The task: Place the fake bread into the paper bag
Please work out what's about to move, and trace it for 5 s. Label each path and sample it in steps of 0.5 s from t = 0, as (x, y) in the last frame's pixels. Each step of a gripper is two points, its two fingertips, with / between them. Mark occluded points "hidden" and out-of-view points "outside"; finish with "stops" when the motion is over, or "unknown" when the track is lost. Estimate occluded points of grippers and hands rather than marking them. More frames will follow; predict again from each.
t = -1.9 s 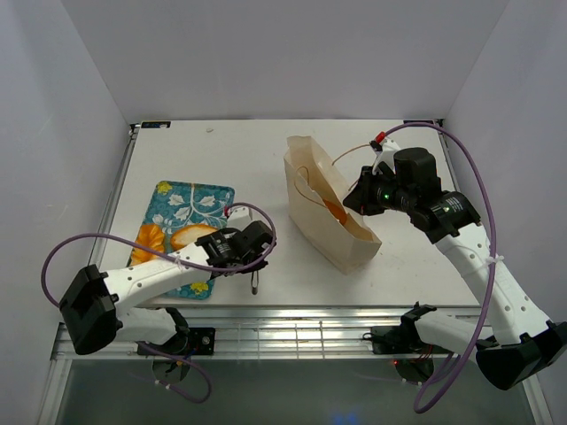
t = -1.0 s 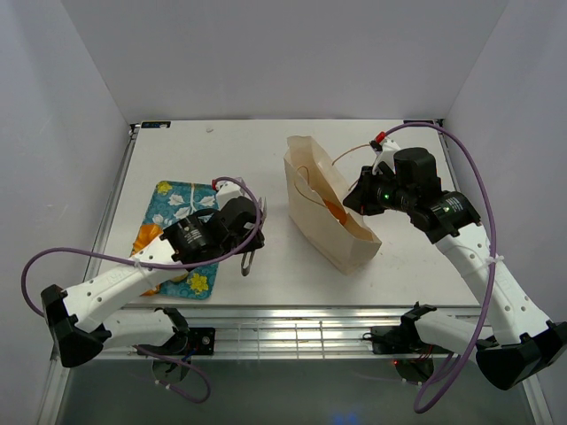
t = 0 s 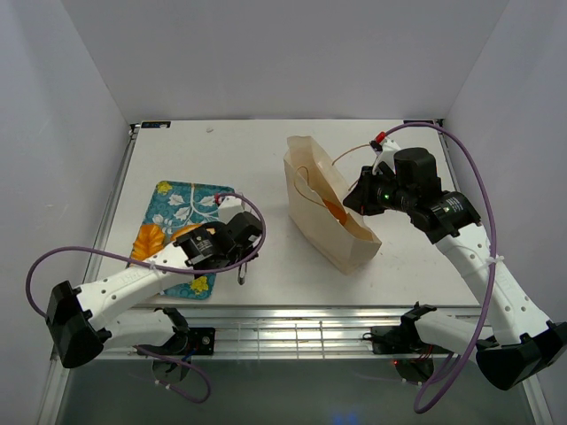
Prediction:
metal tongs: (244, 245) (232, 239) (221, 233) (213, 229) (200, 231) (197, 236) (197, 244) (197, 244) (196, 236) (195, 232) (192, 230)
robot's left gripper: (246, 248)/(250, 247) (244, 248)/(249, 247) (219, 240)/(223, 237) (208, 235)/(226, 225) (195, 250)/(214, 239) (193, 253)/(212, 242) (201, 248)/(201, 248) (199, 243)/(203, 241) (198, 246)/(210, 239) (200, 252)/(215, 244) (197, 252)/(214, 239)

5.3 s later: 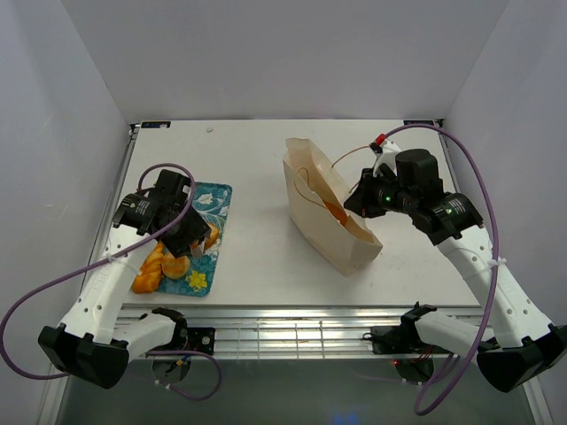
oval bread loaf: (196, 236) (195, 235) (195, 233) (192, 231) (188, 229) (180, 232) stops
metal tongs: (190, 228) (191, 241) (192, 256) (193, 256) (194, 253) (192, 239) (191, 238) (192, 242) (224, 288) (239, 308) (239, 307)
robot's left gripper: (191, 250)/(207, 236) (188, 263)/(204, 249) (190, 270)/(205, 258) (198, 259)/(200, 258) (198, 258)/(200, 257) (198, 234)/(200, 232) (194, 238)/(196, 236) (181, 249)/(199, 234) (171, 241)/(194, 222) (180, 252)/(204, 232) (186, 235)/(211, 217)
robot's right gripper: (344, 204)/(344, 204) (344, 204)/(344, 204) (344, 204)/(344, 204) (344, 204)/(345, 204) (344, 203)/(345, 203) (344, 203)/(344, 203) (344, 203)/(344, 203) (344, 203)/(344, 203) (344, 203)/(344, 203) (342, 205)/(342, 205) (333, 200)/(359, 193)

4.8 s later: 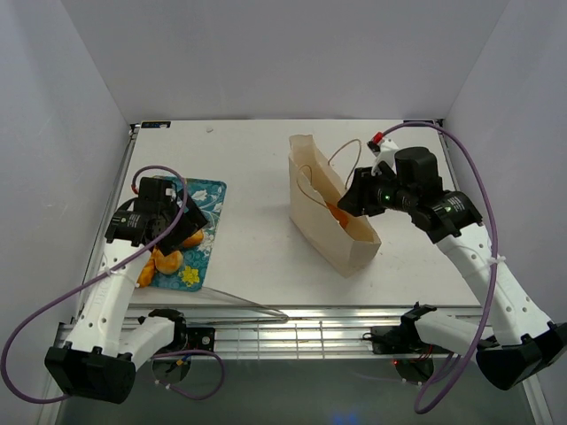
brown paper bag: (331, 206) (336, 204) (338, 204) (338, 204) (338, 204) (323, 189) (304, 172) stops
robot's left gripper: (183, 243)/(208, 224) (218, 200)/(243, 187) (286, 171)/(307, 156) (313, 173)/(331, 157) (331, 154)/(331, 154) (319, 118)/(319, 118) (283, 107)/(283, 107) (273, 120)/(273, 120) (272, 120)/(272, 120) (271, 127)/(271, 127) (269, 126)/(269, 126)
robot's right gripper: (337, 204)/(349, 201) (347, 177)/(376, 171) (371, 171)/(403, 165) (365, 188)/(396, 181) (348, 210)/(372, 195) (316, 245)/(325, 220) (282, 283)/(292, 260) (260, 307)/(267, 280) (247, 316)/(250, 287) (242, 324)/(245, 294) (239, 324)/(240, 303)

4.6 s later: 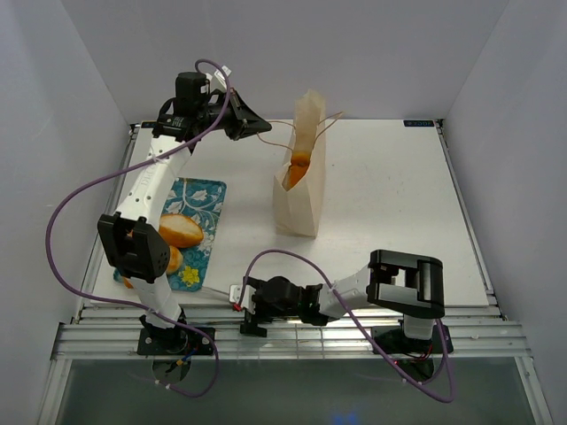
metal tongs: (239, 307) (237, 312) (239, 314) (248, 307) (263, 284) (267, 270) (265, 267) (264, 268) (264, 266) (269, 269) (259, 254)
robot's right gripper: (241, 325)/(243, 293) (240, 324)/(240, 304) (245, 311)/(246, 304) (252, 308)/(252, 304) (266, 270)/(266, 269) (271, 259)/(271, 259) (262, 270)/(275, 247) (270, 285)/(279, 261) (268, 280)/(276, 260) (272, 274)/(274, 268) (267, 261)/(269, 256)

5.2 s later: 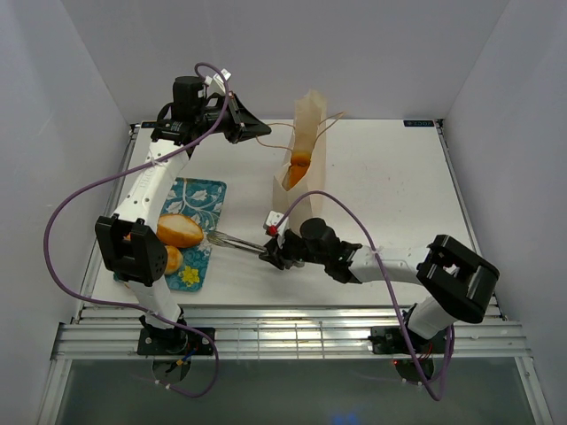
oval bread loaf: (181, 231) (178, 230) (178, 230) (178, 230) (178, 230) (177, 230) (179, 231) (185, 232) (187, 232) (202, 219) (228, 189)
metal tongs: (255, 249) (239, 241) (234, 239) (232, 239) (231, 239) (228, 242) (228, 246) (235, 248) (241, 249) (261, 244) (287, 227)
robot's left gripper: (271, 130)/(271, 130) (268, 134)/(268, 134) (268, 140)/(268, 140) (268, 137)/(268, 137) (268, 136)/(268, 136) (265, 143)/(269, 138) (262, 143)/(269, 134) (251, 137)/(265, 125) (238, 127)/(255, 116) (236, 119)/(255, 107) (236, 111)/(255, 98)
robot's right gripper: (259, 256)/(262, 248) (244, 253)/(250, 238) (234, 251)/(240, 236) (230, 254)/(238, 238) (230, 253)/(239, 237) (229, 254)/(236, 241) (233, 250)/(234, 248) (240, 252)/(242, 248) (244, 254)/(247, 249) (263, 254)/(266, 248) (306, 239)/(310, 234)

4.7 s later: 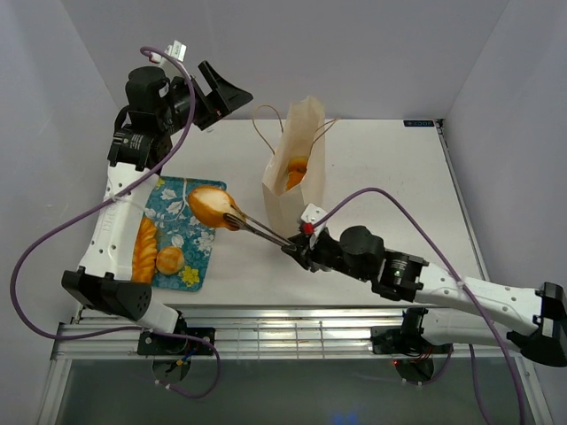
oval bread loaf: (214, 208) (239, 173) (264, 138) (287, 112) (299, 107) (295, 114) (291, 124) (296, 128) (297, 130) (301, 133) (298, 136)
metal tongs: (276, 239) (297, 217) (318, 194) (335, 178) (342, 171) (343, 172) (340, 177) (342, 179) (342, 180) stops
robot's left gripper: (232, 109)/(251, 96) (238, 113)/(257, 101) (252, 132)/(266, 119) (263, 122)/(264, 121) (264, 123)/(264, 123) (264, 123)/(264, 123) (264, 122)/(264, 122) (262, 120)/(262, 120) (262, 121)/(262, 121) (261, 123)/(261, 123) (258, 124)/(258, 124)
robot's right gripper: (282, 246)/(286, 240) (325, 234)/(330, 228) (347, 205)/(354, 199) (331, 191)/(339, 187) (343, 179)/(349, 176) (347, 177)/(352, 176) (340, 182)/(344, 181) (343, 184)/(349, 183) (341, 186)/(351, 184) (344, 189)/(355, 187) (343, 188)/(356, 187)

